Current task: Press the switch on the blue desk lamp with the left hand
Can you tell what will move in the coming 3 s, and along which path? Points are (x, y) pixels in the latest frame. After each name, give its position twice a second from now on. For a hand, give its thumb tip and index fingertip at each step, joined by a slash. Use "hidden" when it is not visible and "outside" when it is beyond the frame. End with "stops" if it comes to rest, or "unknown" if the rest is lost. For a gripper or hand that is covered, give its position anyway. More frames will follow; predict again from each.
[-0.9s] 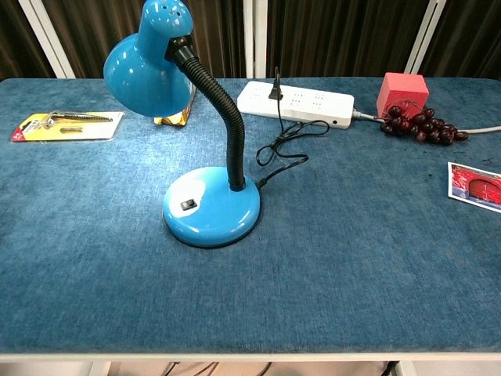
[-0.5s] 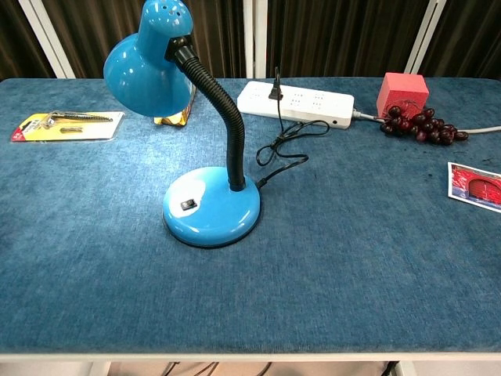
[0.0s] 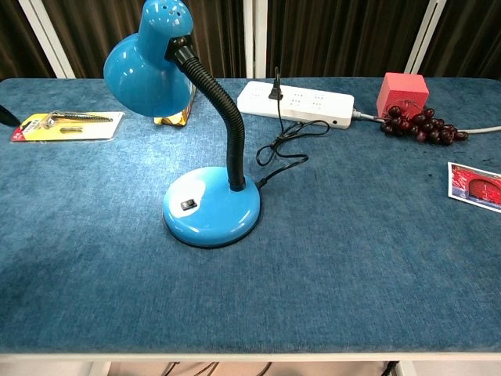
left robot hand: (0, 188)/(20, 125) (89, 225)/(129, 175) (137, 238)/(178, 194) (152, 240)/(191, 198) (154, 241)/(193, 201) (139, 228)/(176, 184) (74, 174)/(102, 112)

